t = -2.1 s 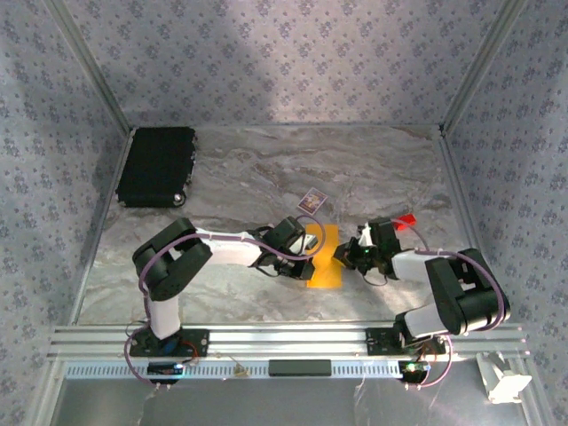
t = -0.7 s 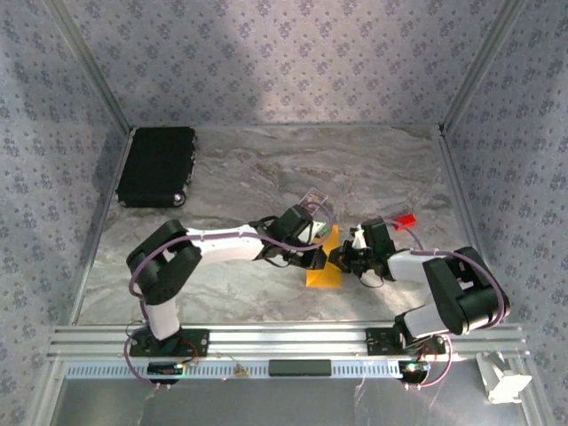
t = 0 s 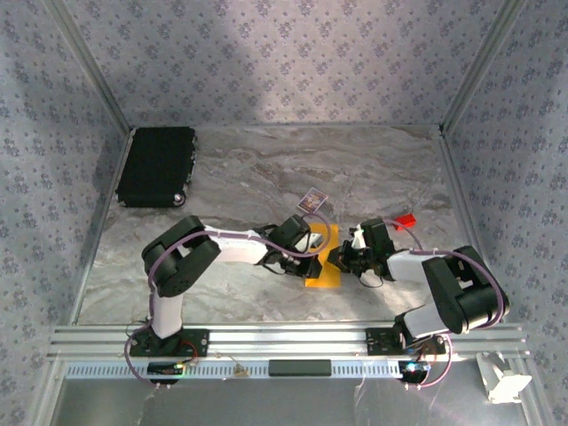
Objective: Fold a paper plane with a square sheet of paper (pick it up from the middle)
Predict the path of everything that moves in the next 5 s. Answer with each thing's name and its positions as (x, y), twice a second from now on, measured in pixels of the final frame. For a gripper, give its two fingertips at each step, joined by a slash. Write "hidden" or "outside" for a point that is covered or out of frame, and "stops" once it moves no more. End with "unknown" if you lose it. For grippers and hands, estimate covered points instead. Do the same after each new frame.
robot's left gripper: (318, 275)/(319, 276) (307, 283)/(309, 283) (307, 276)/(308, 276) (312, 278)/(312, 279) (312, 279)/(312, 279) (312, 279)/(312, 279) (312, 279)/(312, 279) (312, 279)/(312, 279) (311, 269)/(316, 270) (309, 262)/(313, 262) (308, 266)/(310, 266)
robot's right gripper: (327, 260)/(327, 260) (326, 260)/(327, 260) (326, 260)/(326, 260) (327, 260)/(327, 260) (317, 268)/(317, 269) (321, 269)/(322, 269) (319, 270)/(319, 270) (340, 250)/(341, 250) (341, 255)/(342, 256) (334, 269)/(339, 273) (330, 278)/(338, 284)

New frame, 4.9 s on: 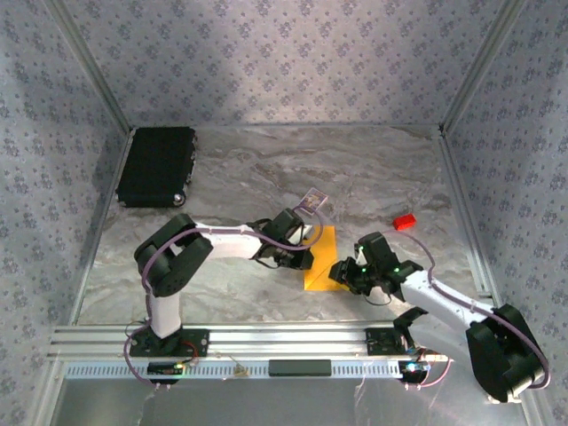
orange sheet of paper: (321, 258) (321, 259) (320, 259) (320, 259) (320, 259) (320, 260) (330, 253) (346, 252) (330, 254) (307, 257) (307, 257)
robot's left gripper: (308, 266)/(311, 266) (308, 266)/(310, 267) (308, 266)/(310, 267) (309, 267)/(311, 267) (309, 267)/(311, 268) (309, 268)/(311, 268) (298, 250)/(307, 251) (250, 227)/(275, 228) (215, 228)/(243, 222) (212, 231)/(240, 225) (232, 240)/(254, 235)
robot's right gripper: (330, 277)/(337, 282) (324, 272)/(333, 279) (323, 258)/(332, 266) (326, 252)/(332, 259) (327, 256)/(332, 260) (329, 256)/(331, 258) (335, 250)/(335, 250) (351, 243)/(351, 243) (344, 246)/(345, 246) (286, 254)/(297, 251) (313, 251)/(321, 252)

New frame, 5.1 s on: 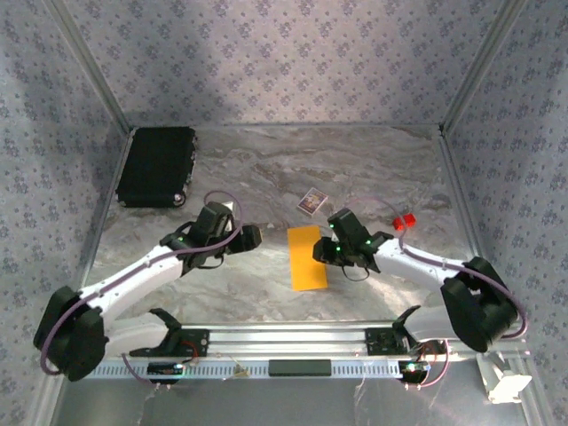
robot's left gripper: (236, 241)/(257, 236) (259, 248)/(279, 244) (267, 252)/(284, 247) (276, 257)/(292, 251) (285, 259)/(297, 253) (289, 258)/(300, 253) (292, 257)/(302, 252) (296, 256)/(299, 254) (293, 253)/(294, 252) (280, 250)/(282, 249) (279, 250)/(281, 249)
robot's right gripper: (316, 253)/(323, 254) (318, 253)/(323, 255) (316, 251)/(319, 253) (313, 258)/(315, 259) (314, 258)/(315, 259) (315, 258)/(315, 259) (315, 258)/(316, 259) (315, 257)/(316, 259) (315, 247)/(327, 255) (298, 263)/(312, 256) (293, 280)/(306, 266)

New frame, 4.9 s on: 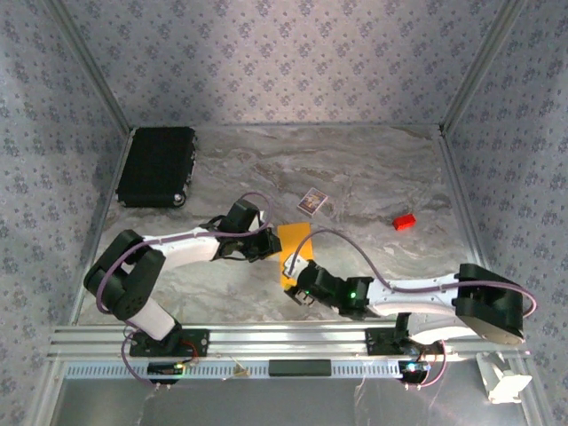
robot's right gripper: (289, 283)/(302, 268) (307, 254)/(311, 254) (306, 258)/(309, 259) stops

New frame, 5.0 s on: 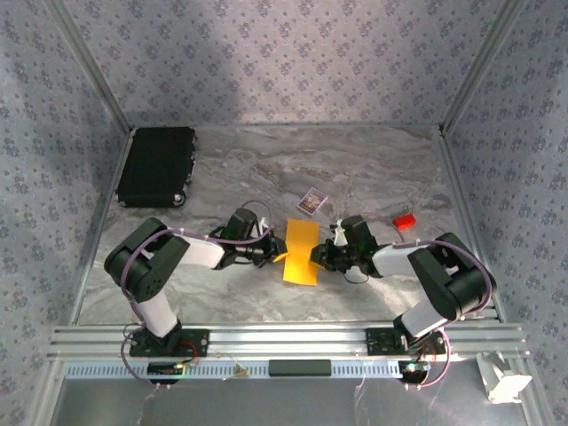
robot's left gripper: (289, 253)/(289, 252) (288, 254)/(288, 254) (286, 252)/(286, 252) (286, 252)/(286, 252) (286, 252)/(286, 252) (286, 252)/(286, 252) (278, 256)/(289, 247) (265, 242)/(275, 237) (287, 232)/(290, 231) (294, 242)/(295, 242) (296, 242)/(296, 242)
robot's right gripper: (309, 258)/(311, 259) (308, 253)/(319, 256) (290, 281)/(304, 265) (289, 279)/(298, 266) (290, 275)/(296, 267) (292, 273)/(295, 269) (293, 270)/(294, 270) (296, 274)/(296, 274) (294, 272)/(294, 272) (291, 273)/(291, 273) (298, 268)/(298, 268)

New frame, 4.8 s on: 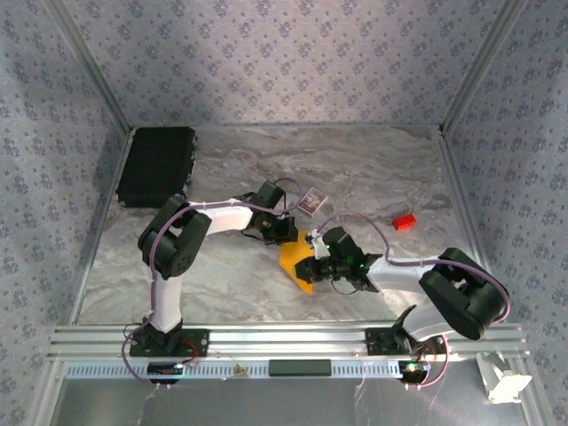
robot's left gripper: (296, 242)/(296, 242) (296, 242)/(296, 242) (296, 242)/(297, 242) (297, 243)/(297, 242) (298, 243)/(298, 243) (298, 243)/(298, 243) (298, 243)/(298, 243) (297, 243)/(299, 242) (289, 236)/(296, 235) (288, 254)/(290, 253) (295, 257)/(295, 257)
robot's right gripper: (294, 271)/(294, 271) (304, 267)/(304, 267) stops

